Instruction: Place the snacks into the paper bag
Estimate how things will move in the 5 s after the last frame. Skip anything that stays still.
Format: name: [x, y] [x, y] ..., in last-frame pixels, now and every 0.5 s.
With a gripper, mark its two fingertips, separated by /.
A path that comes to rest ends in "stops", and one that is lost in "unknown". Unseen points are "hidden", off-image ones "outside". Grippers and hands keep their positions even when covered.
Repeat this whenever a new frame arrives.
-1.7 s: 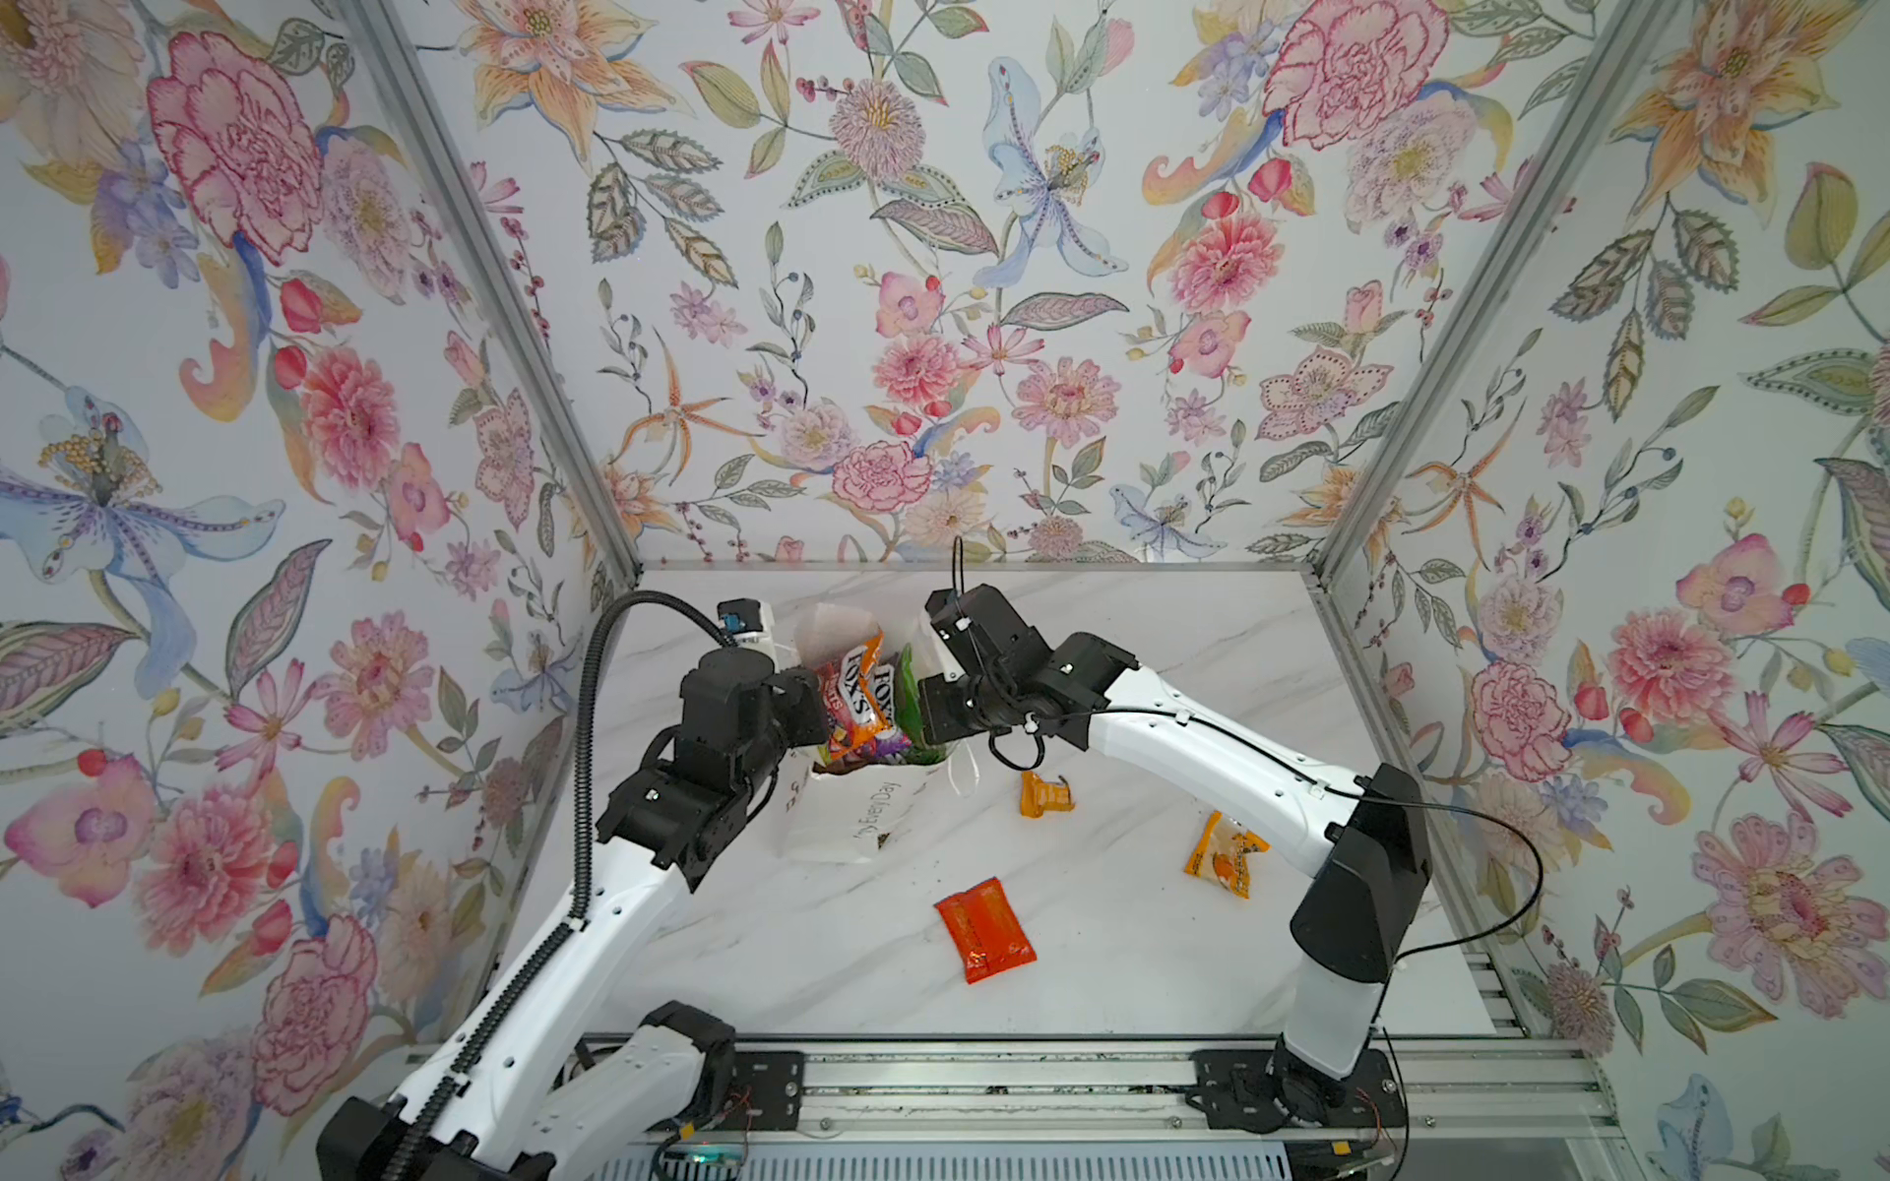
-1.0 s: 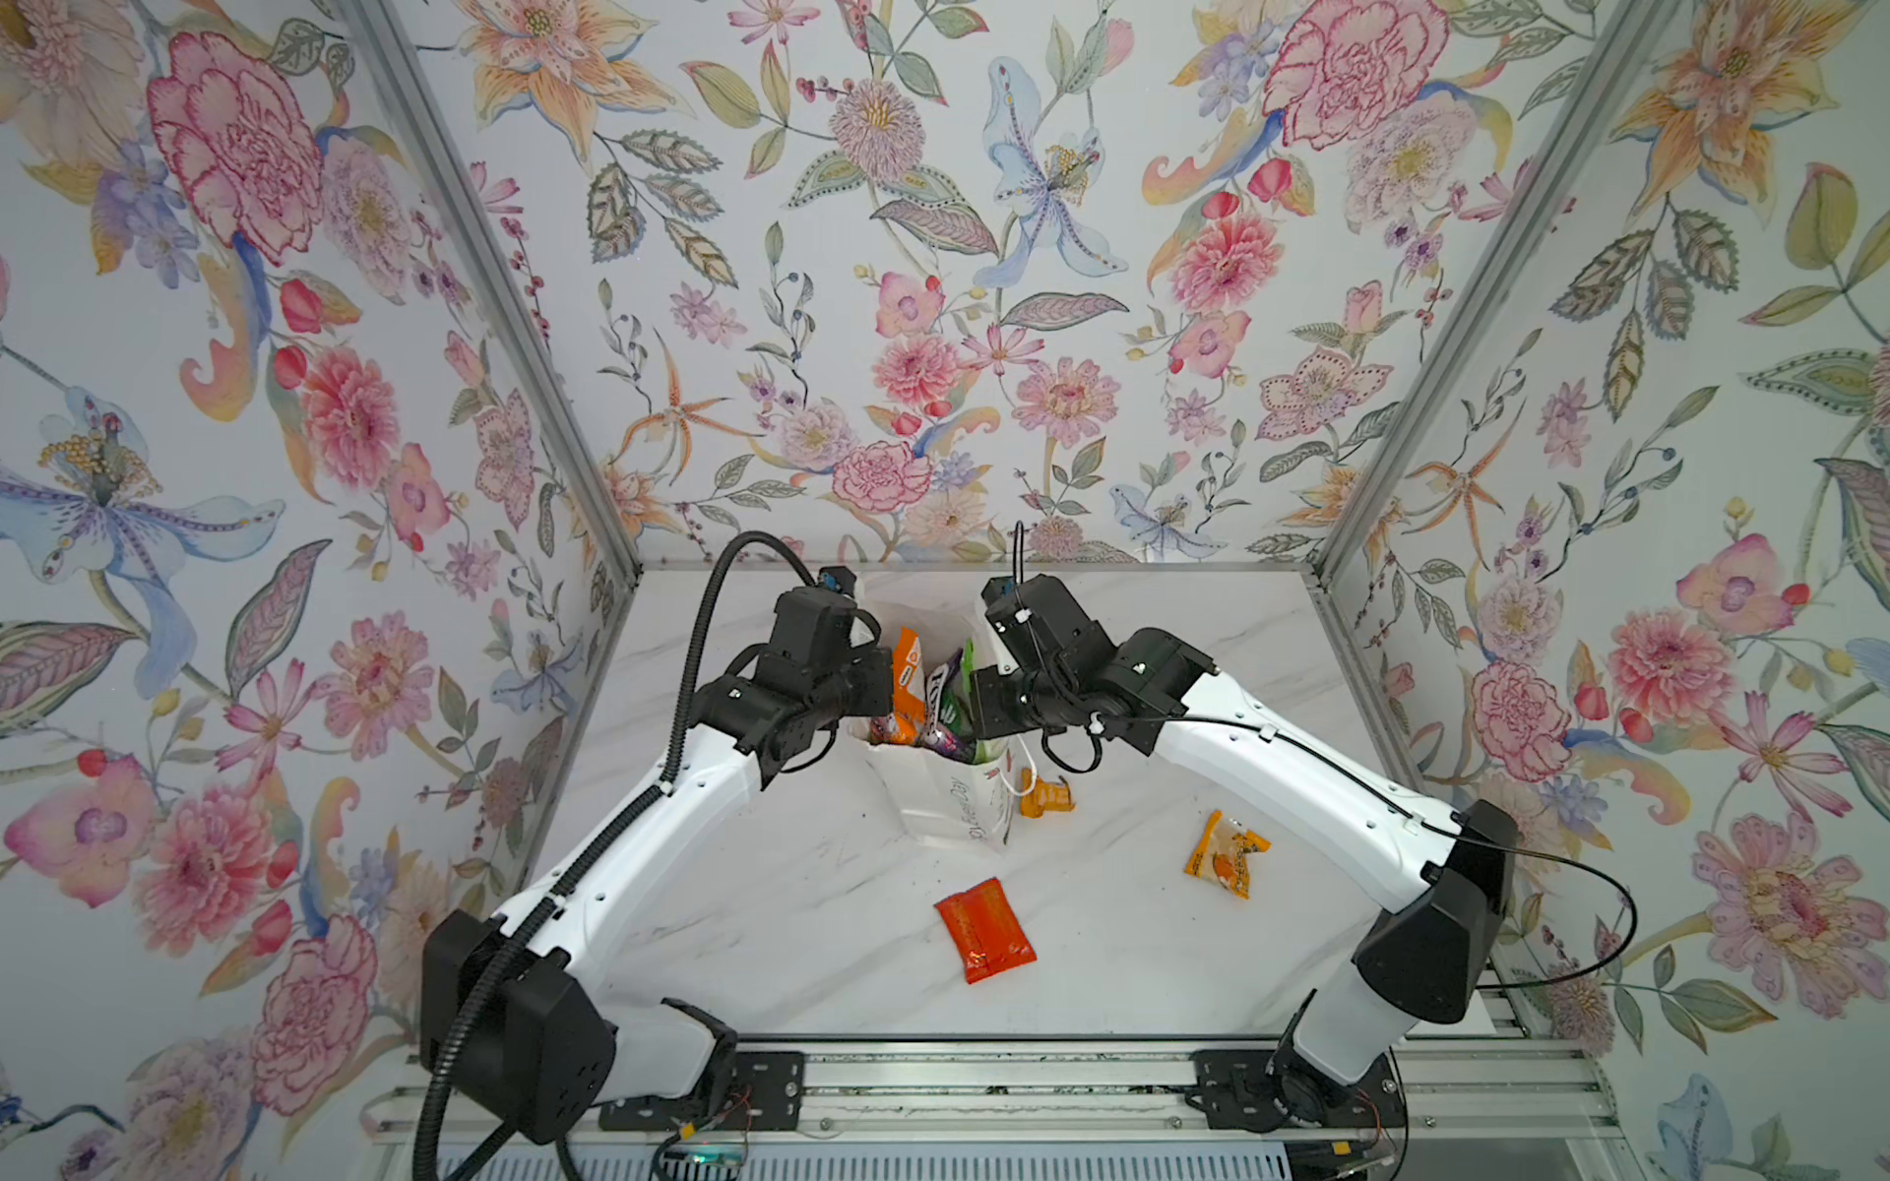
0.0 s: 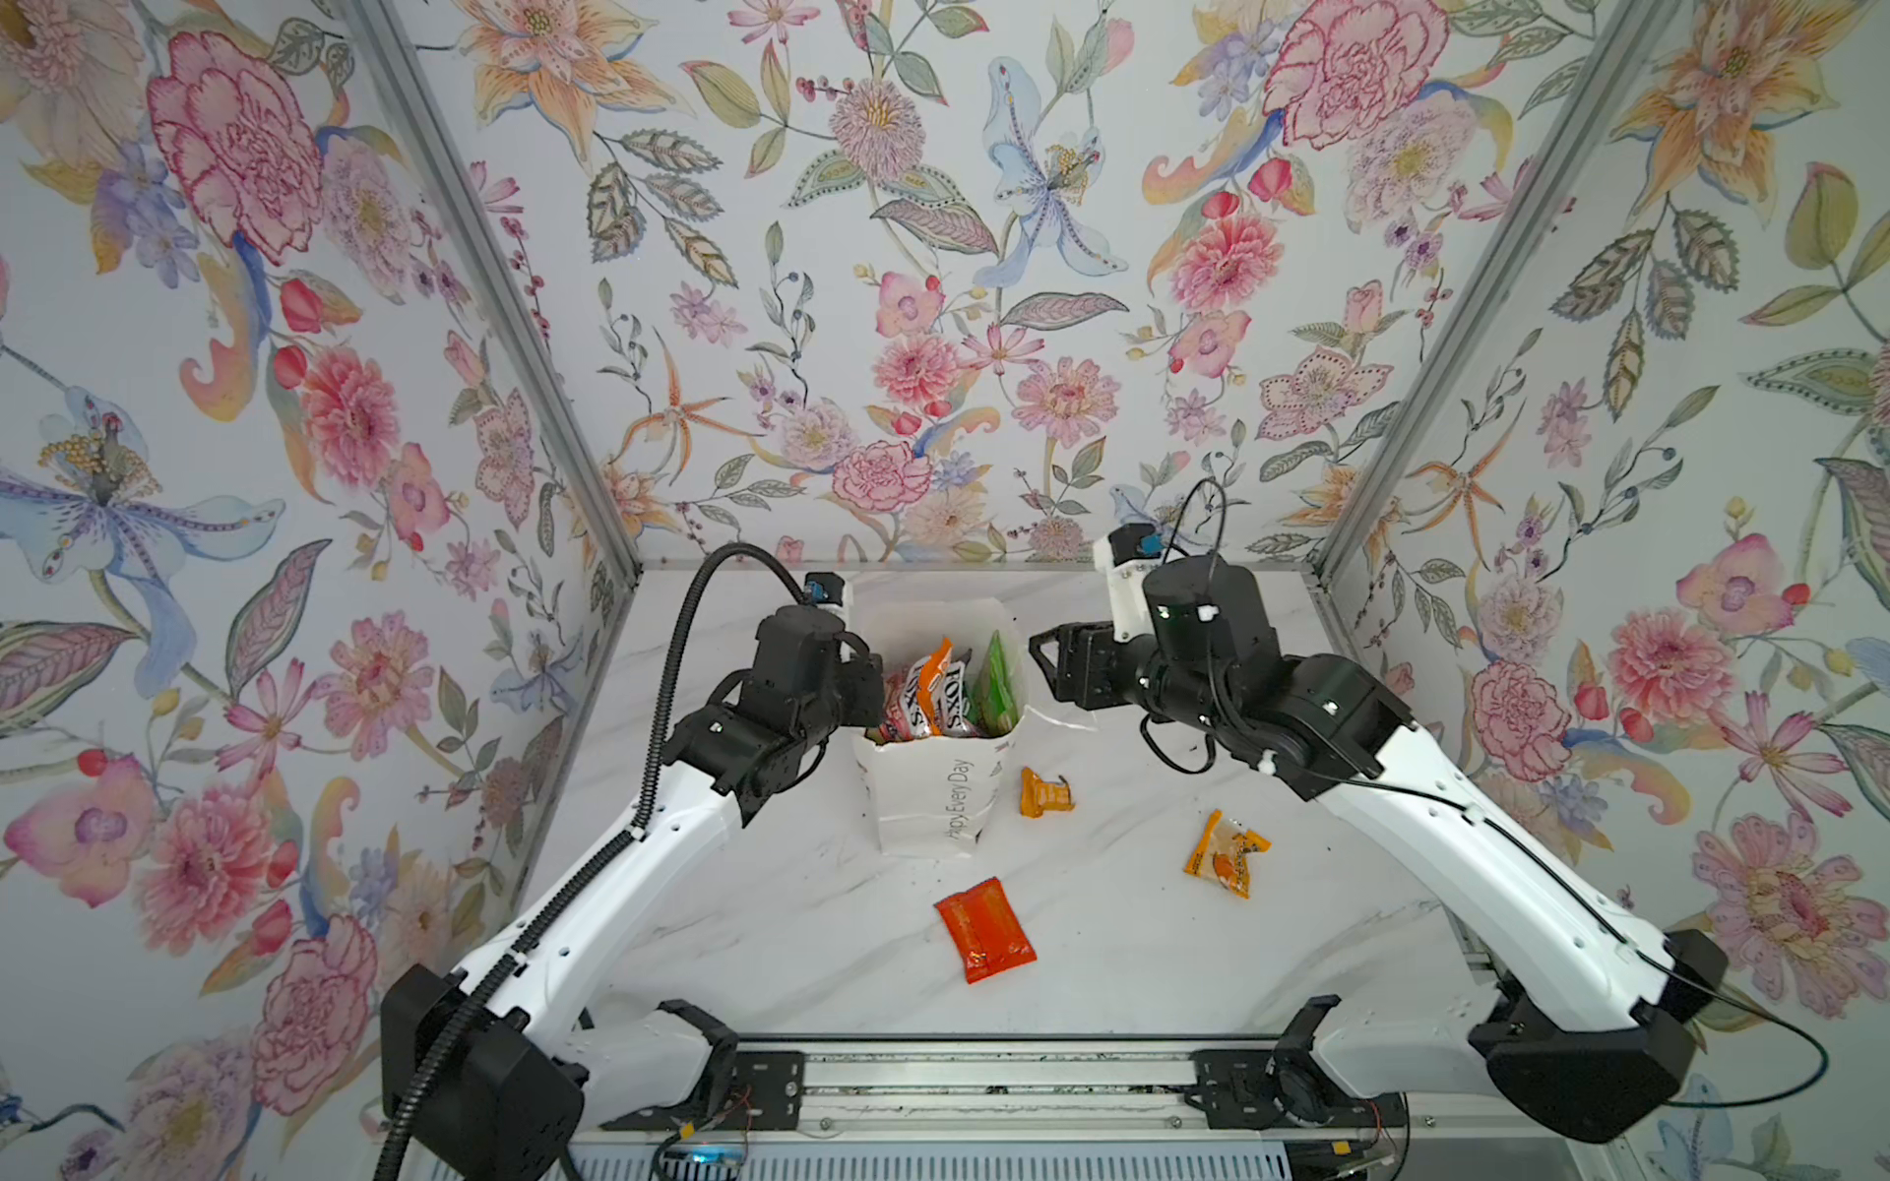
larger orange snack packet: [1225, 853] [1225, 853] [1225, 853] [1225, 853] [1219, 852] [1214, 847] [1216, 831] [1208, 735] [1128, 655] [1020, 626] [975, 658]
robot's right gripper: [1033, 643]/[1086, 638] [1198, 709]/[1260, 723] [1238, 809]/[1295, 844] [1221, 837]/[1267, 872] [1214, 843]/[1242, 864] [1218, 850]/[1220, 851] [1220, 844]/[1221, 844] [1221, 745]/[1222, 746] [1172, 637]/[1173, 637] [1030, 633]/[1031, 632] [987, 666]/[988, 666]

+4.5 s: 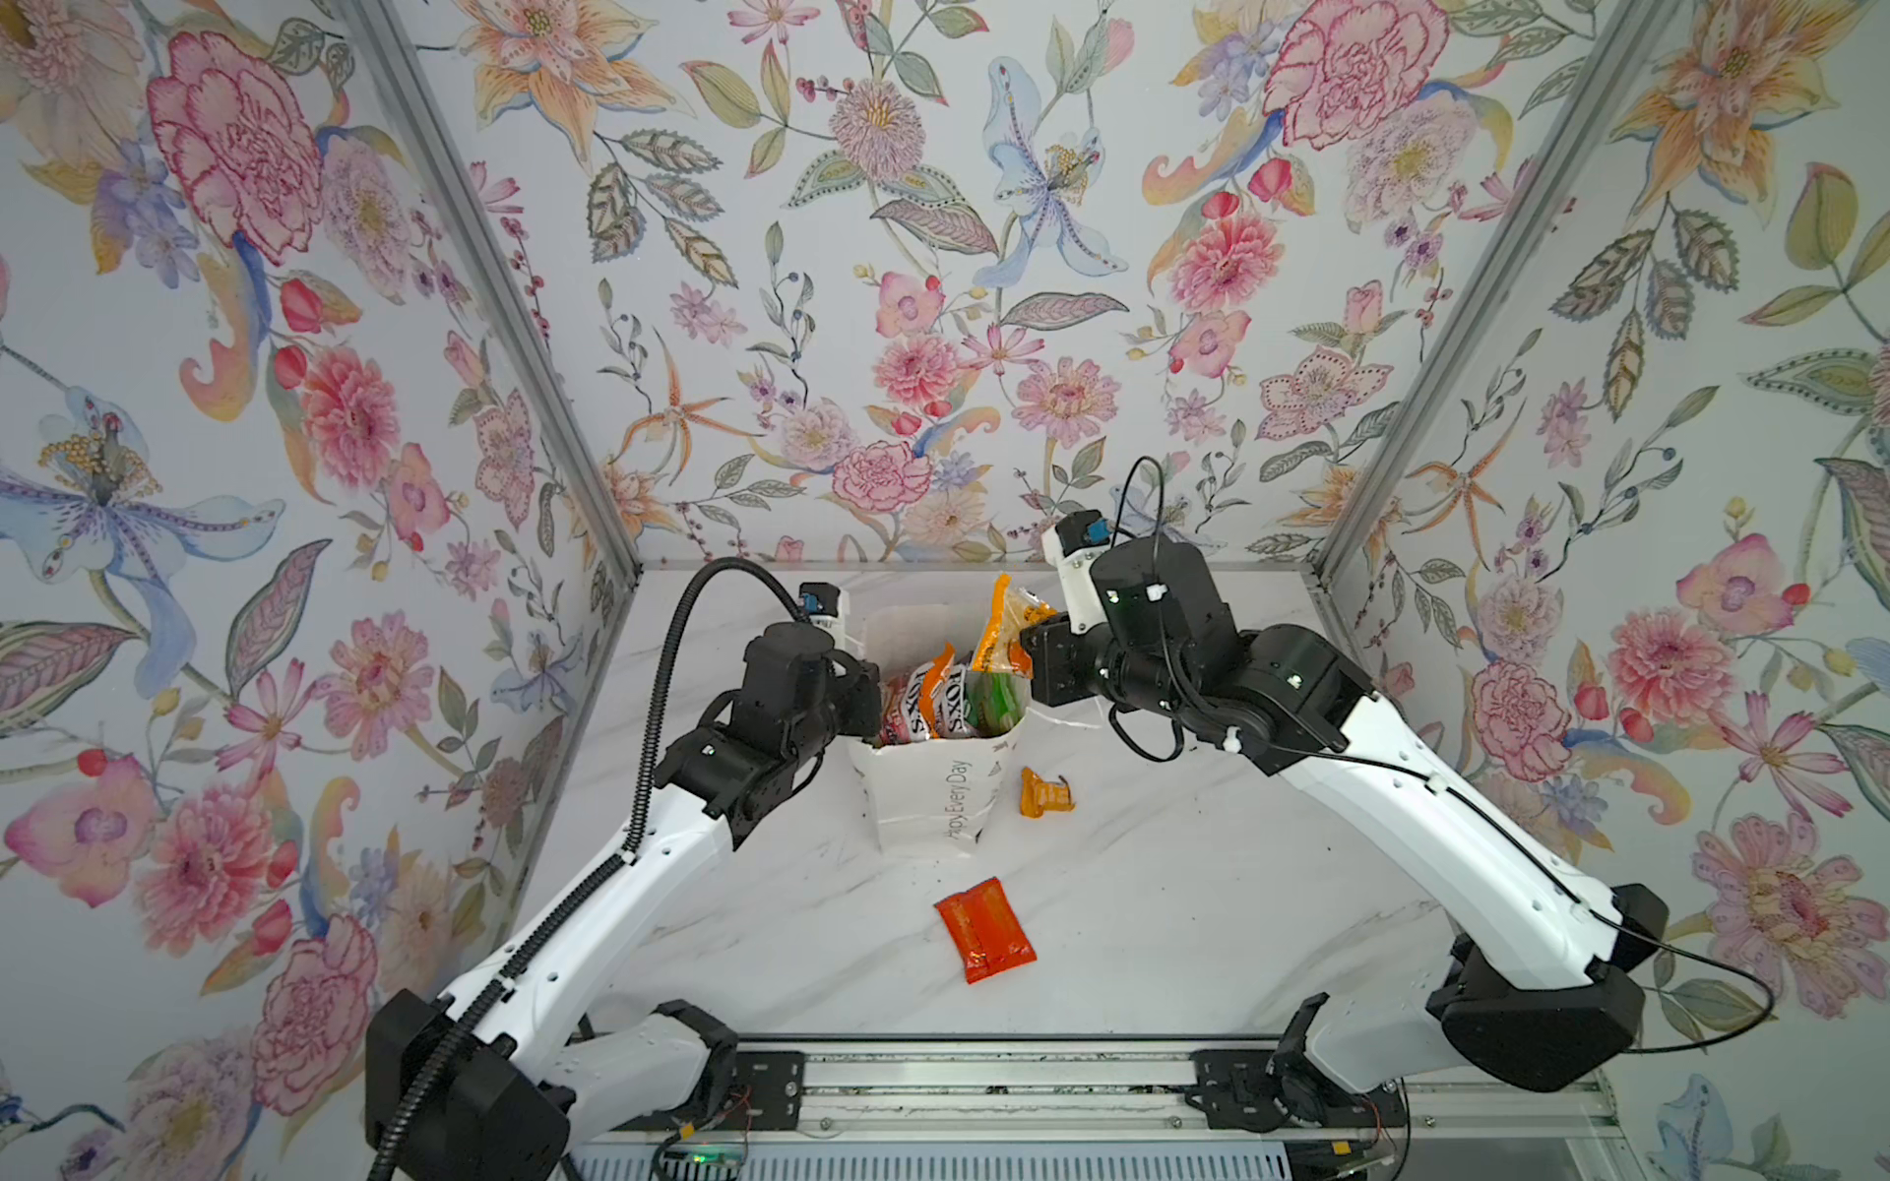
larger orange snack packet: [1013, 629] [972, 660] [931, 685] [909, 683] stops
robot's right gripper: [1024, 637]/[1026, 636] [986, 668]/[987, 667] [953, 673]/[955, 673] [952, 666]/[954, 666] [944, 669]/[971, 660] [945, 658]/[987, 643] [1061, 700]/[1116, 683] [1088, 842]/[1136, 835] [995, 932]/[1045, 917] [970, 939]/[1022, 921] [965, 937]/[995, 926]

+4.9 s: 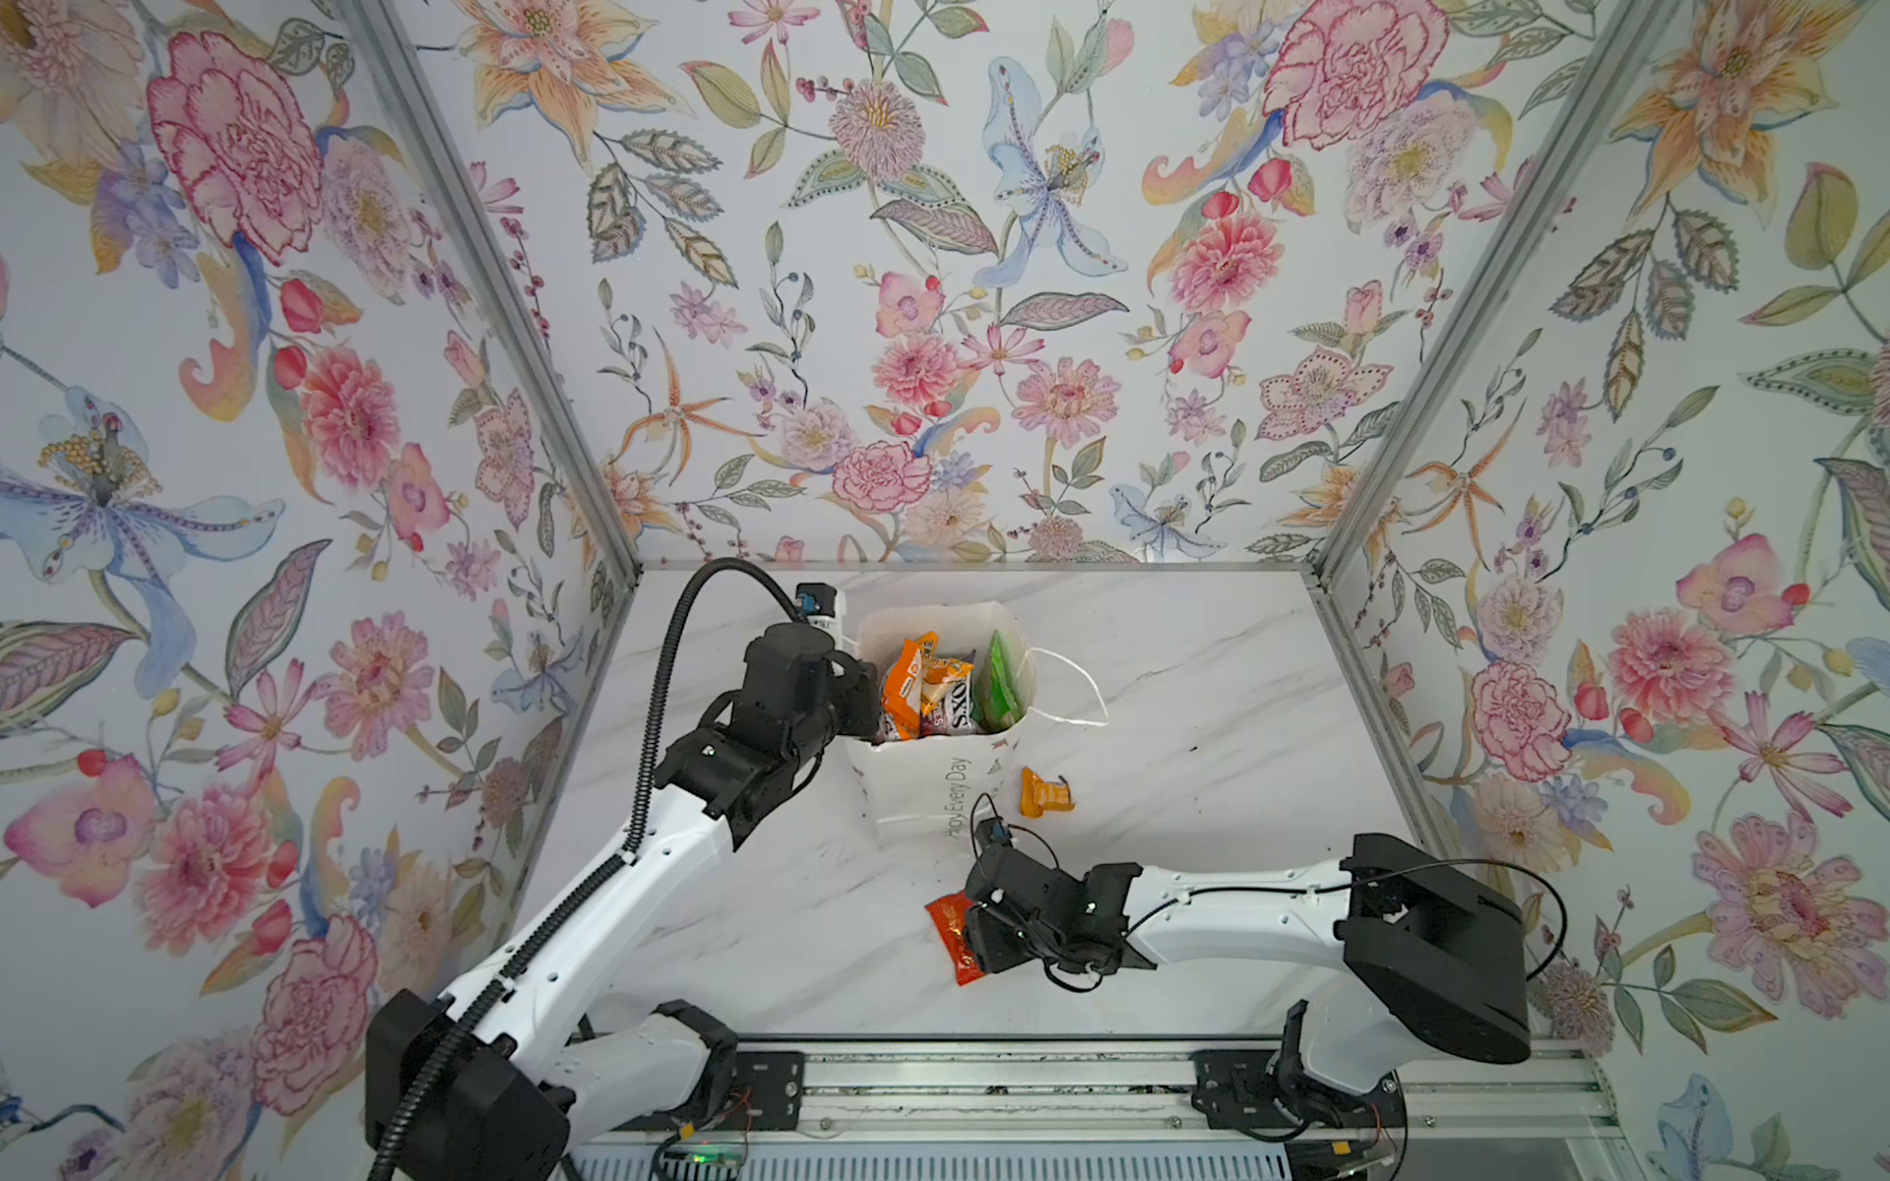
red snack packet: [974, 933] [974, 930] [983, 924] [995, 865] [1005, 797] [1003, 699] [981, 662] [963, 670] [954, 691] stops
robot's right gripper: [966, 937]/[1003, 924] [971, 933]/[982, 929] [983, 924]/[987, 923] [1007, 874]/[1009, 874] [1009, 802]/[1011, 801] [1005, 697]/[1008, 696] [987, 649]/[992, 647] [970, 660]/[976, 658] [956, 661]/[964, 658] [957, 664]/[969, 661] [934, 672]/[963, 662]

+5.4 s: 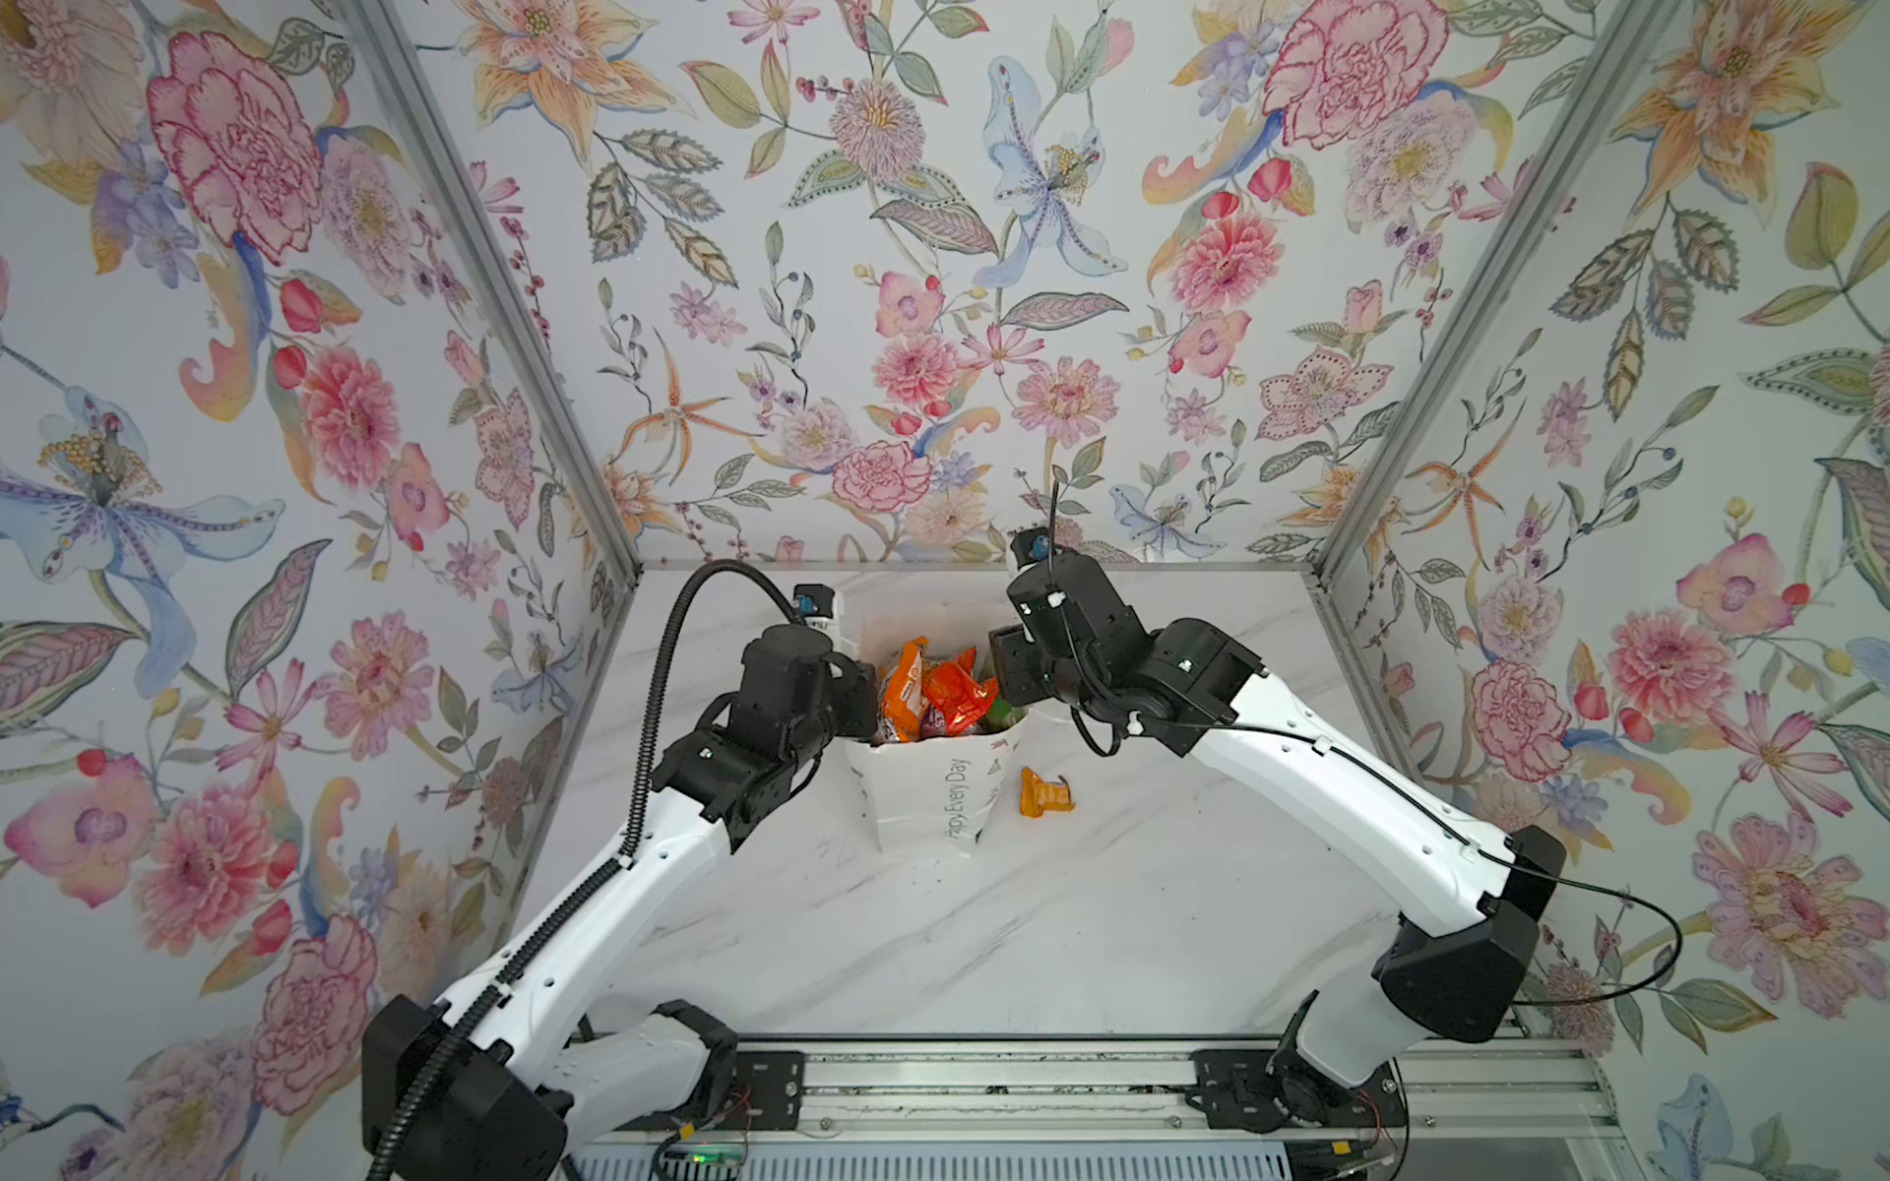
robot's right gripper: [994, 647]/[1043, 634] [1015, 676]/[1032, 671] [984, 650]/[985, 649] [979, 672]/[981, 671] [974, 656]/[1012, 645] [1124, 680]/[1185, 679] [1114, 760]/[1165, 771] [1063, 786]/[1109, 796] [1028, 785]/[1072, 792] [1029, 792]/[1064, 795] [1027, 788]/[1057, 791]

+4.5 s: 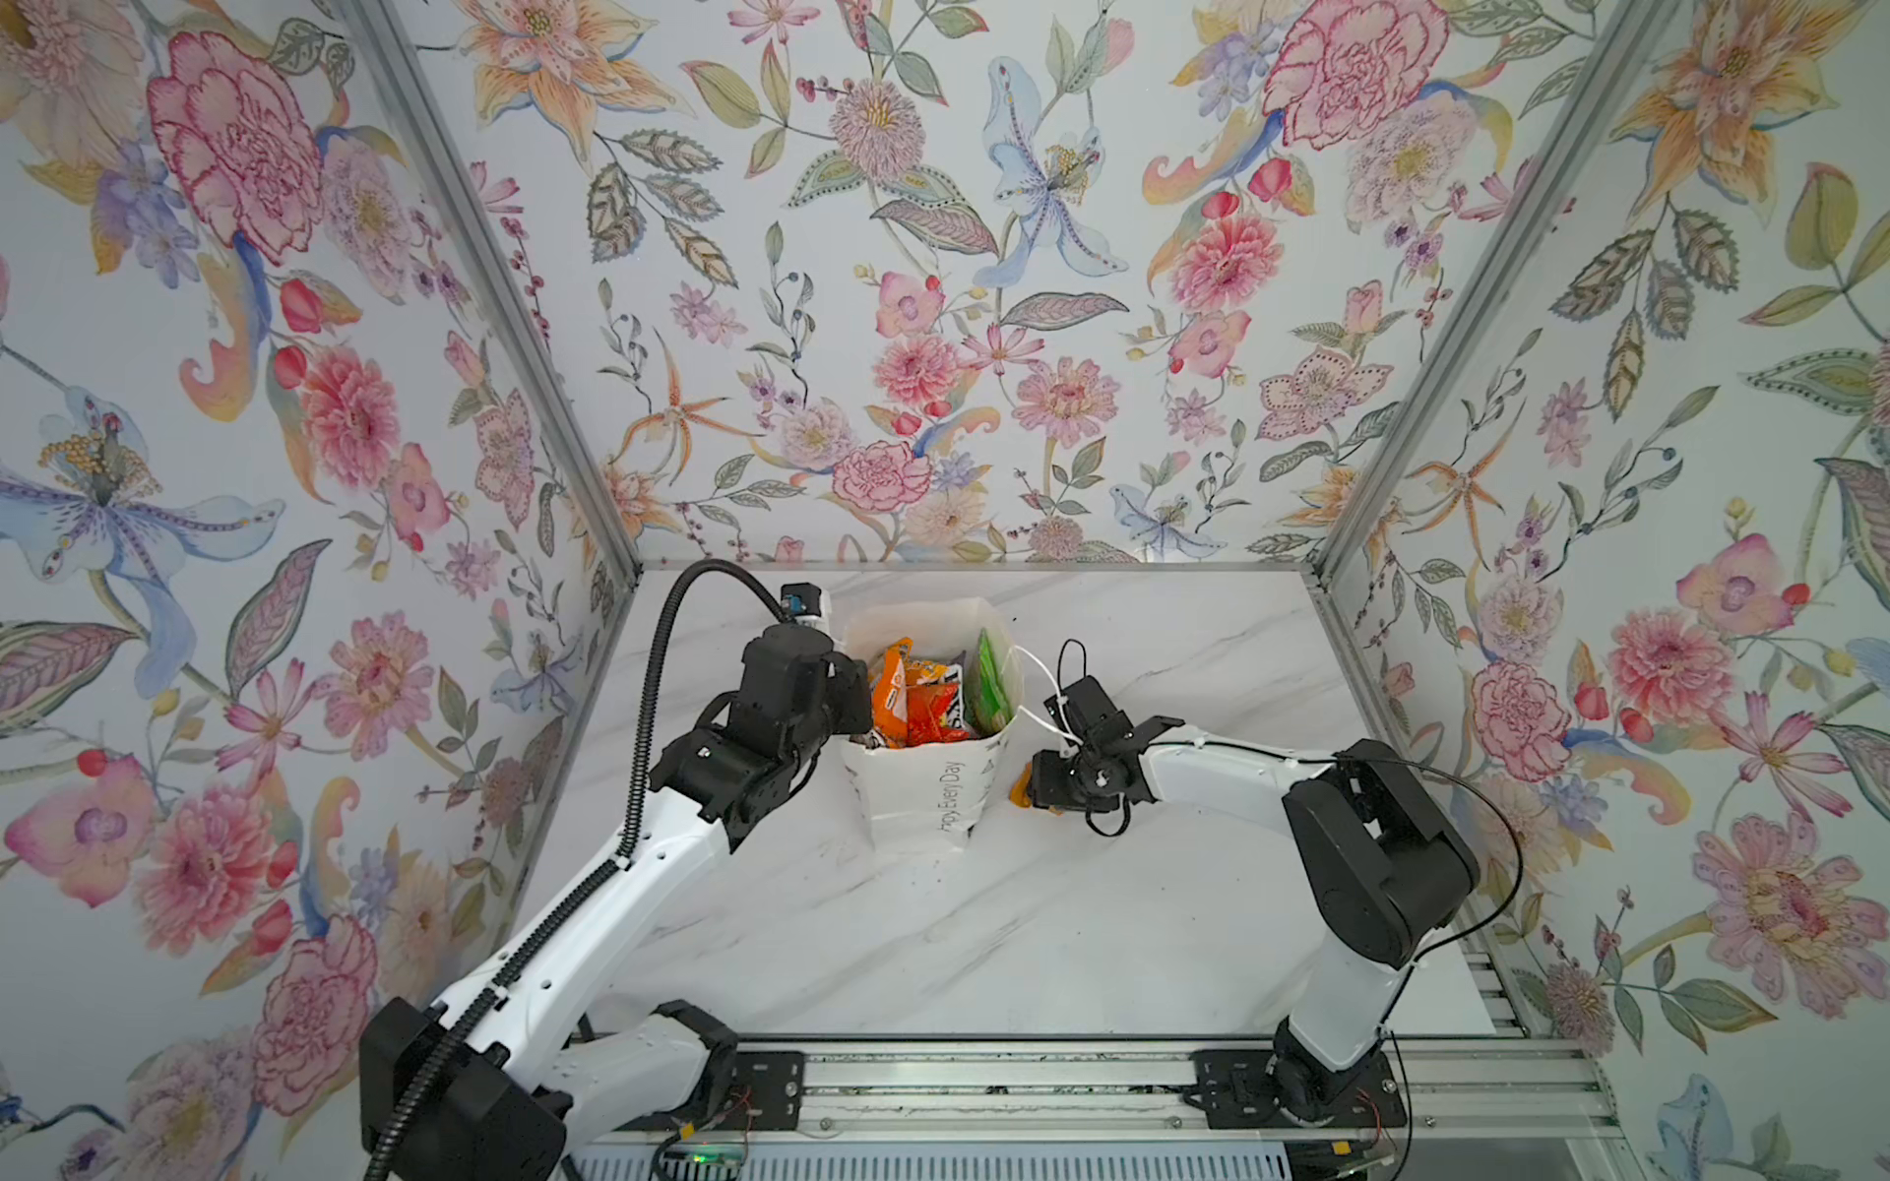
small orange snack packet: [1034, 788] [1031, 788] [1031, 788] [1033, 789] [1041, 791] [1063, 801] [1107, 799] [1140, 701] [1054, 649] [930, 658] [937, 695]
robot's right gripper: [1030, 792]/[1064, 795] [1026, 788]/[1057, 791] [1020, 789]/[1055, 791] [1029, 792]/[1059, 794] [1039, 795]/[1076, 797] [1055, 796]/[1074, 797] [1098, 797]/[1110, 799] [1137, 692]/[1149, 695] [1042, 620]/[1056, 618] [930, 653]/[944, 648] [918, 673]/[955, 659]

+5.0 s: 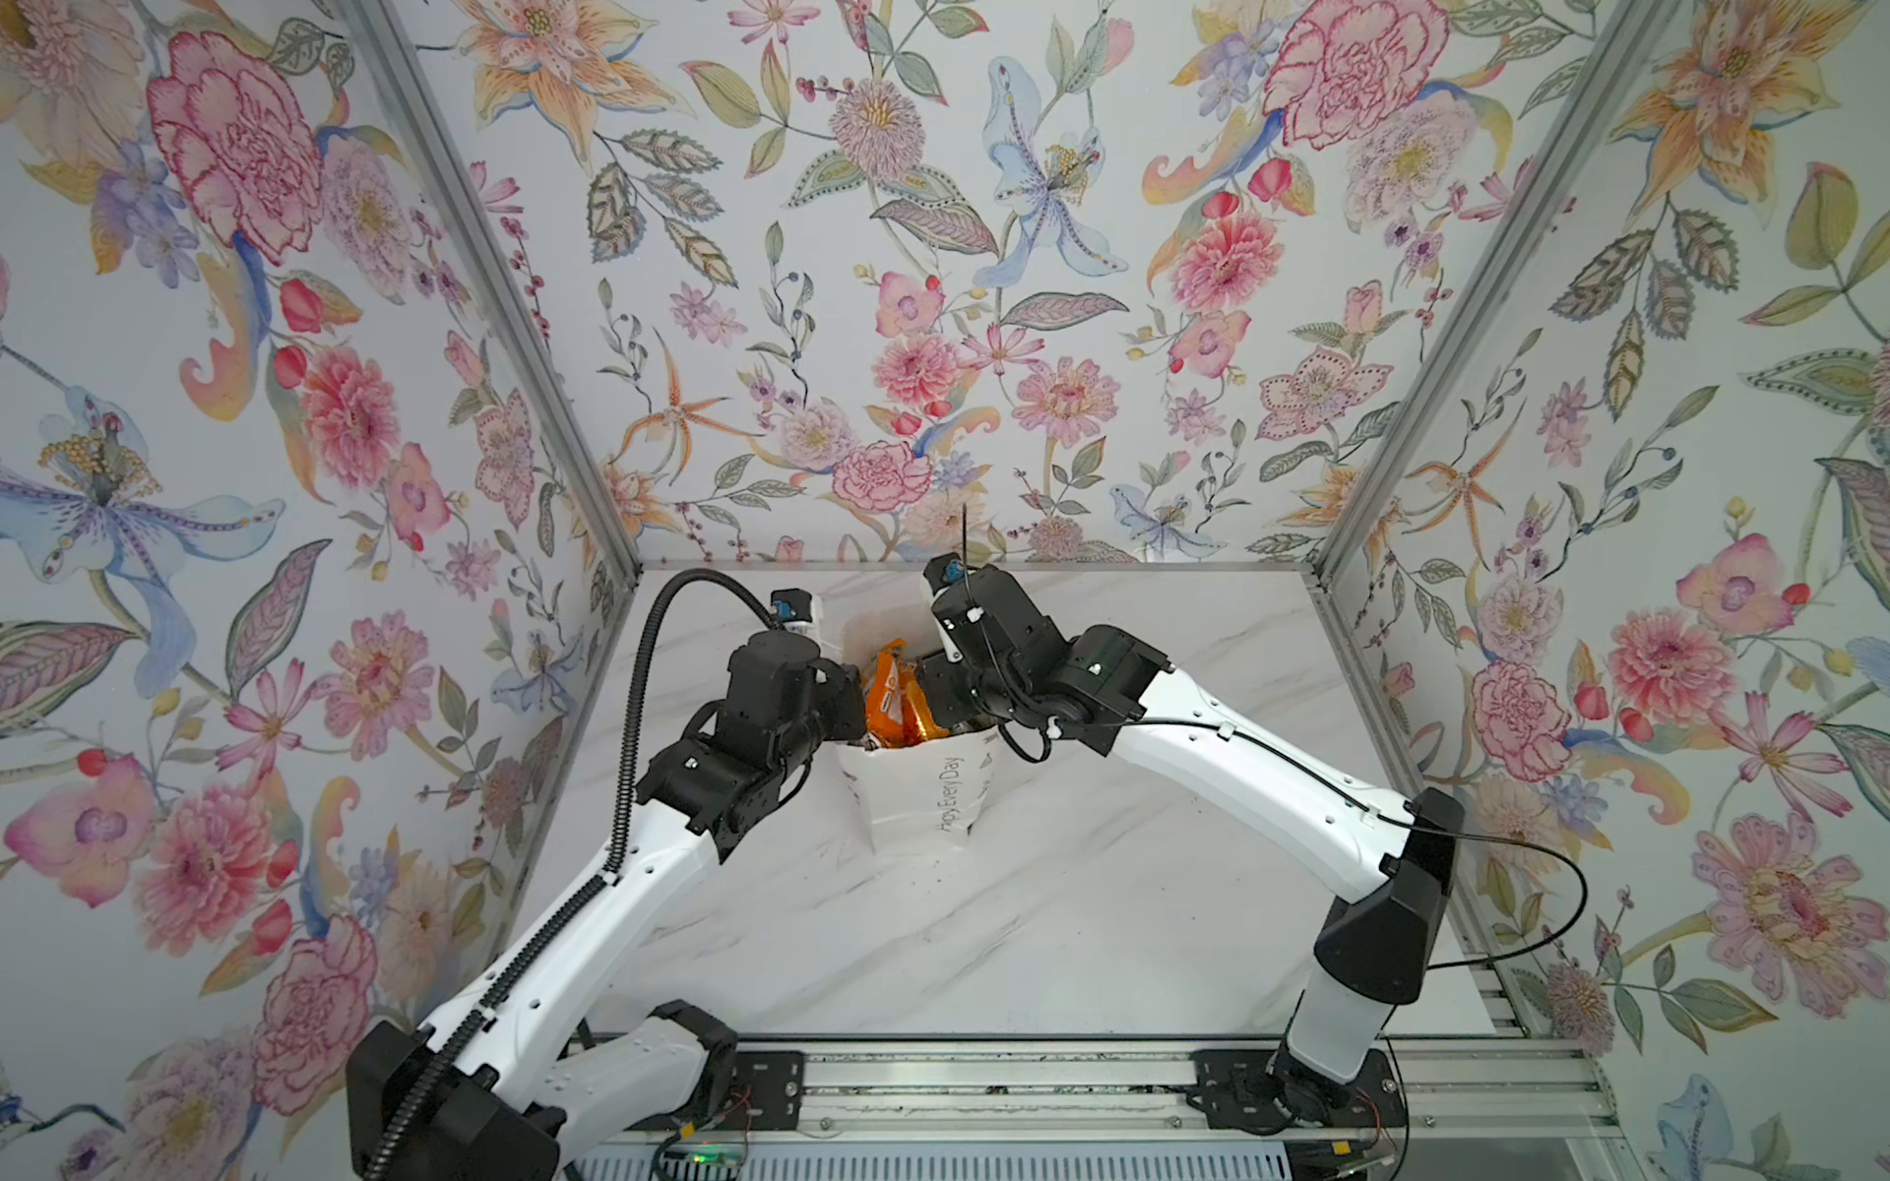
white paper bag: [918, 729] [918, 729] [918, 727] [950, 710] [1002, 691] [1018, 717] stops
larger orange snack packet: [886, 694] [886, 694] [888, 691] [918, 678] [968, 661] [994, 674] [980, 670] stops
red snack packet: [927, 715] [930, 715] [930, 715] [959, 705] [1008, 694] stops
small orange snack packet: [933, 694] [981, 706] [981, 706] [1011, 701] [1061, 697] [1074, 709] [1064, 697] stops
Fox's candy bag: hidden [927, 697] [930, 694] [960, 682] [1012, 668] [1032, 683] [1021, 677] stops
green snack packet: hidden [978, 682] [978, 677] [1009, 666] [1061, 654] [1078, 675] [1068, 667] stops
robot's left gripper: [851, 672]/[851, 672] [851, 673]/[851, 673] [852, 672]/[852, 672] [867, 660]/[867, 660] [947, 632]/[947, 632] [978, 639]/[978, 639] [953, 639]/[965, 638] [924, 624]/[964, 618] [829, 608]/[912, 595] [707, 685]/[789, 655] [671, 749]/[747, 722]
robot's right gripper: [919, 674]/[953, 661] [981, 637]/[1025, 625] [993, 665]/[1028, 655] [990, 669]/[991, 669] [1081, 648]/[1083, 648] [1094, 659]/[1095, 659] [1076, 649]/[1086, 649] [1064, 638]/[1101, 639] [1090, 609]/[1161, 609] [1224, 667]/[1310, 686] [1216, 763]/[1296, 771]

